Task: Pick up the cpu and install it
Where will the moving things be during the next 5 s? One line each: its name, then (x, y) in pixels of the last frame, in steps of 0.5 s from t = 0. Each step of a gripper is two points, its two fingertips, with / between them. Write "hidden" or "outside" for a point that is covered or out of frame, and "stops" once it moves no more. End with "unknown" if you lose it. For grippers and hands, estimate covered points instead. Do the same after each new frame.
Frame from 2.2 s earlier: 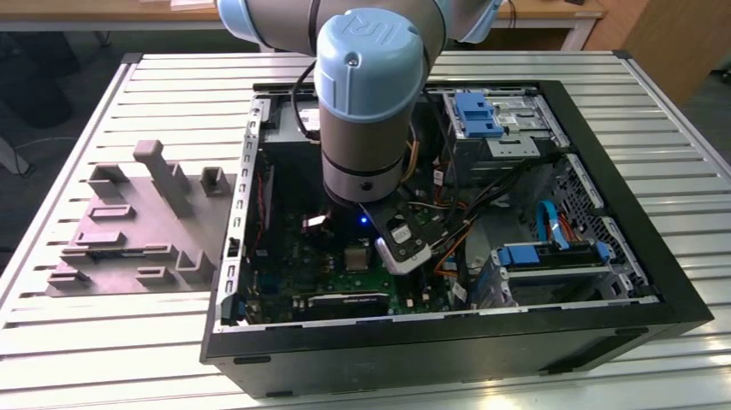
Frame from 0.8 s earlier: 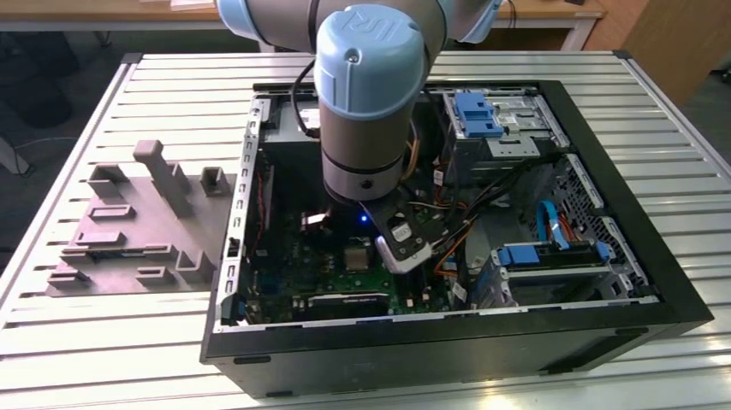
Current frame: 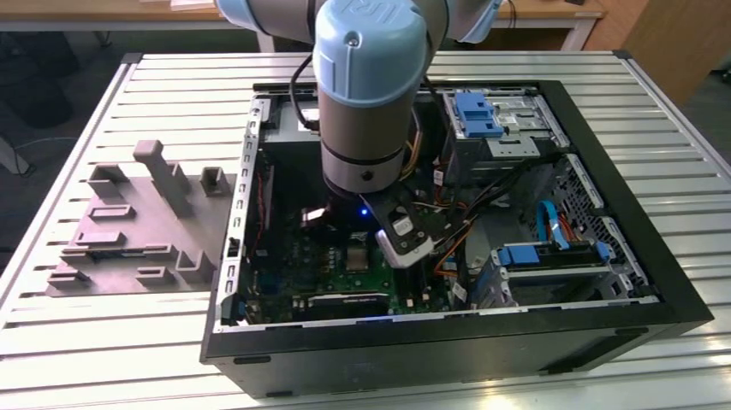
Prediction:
gripper: (376, 258)/(350, 261) (368, 259)/(359, 259) (363, 259)/(363, 259) (363, 259)/(363, 259) (363, 259)/(363, 259) (363, 259)/(363, 259) (363, 259)/(363, 259) (363, 256)/(363, 256) (363, 252)/(363, 252) (363, 249)/(363, 249) (363, 245)/(363, 245)

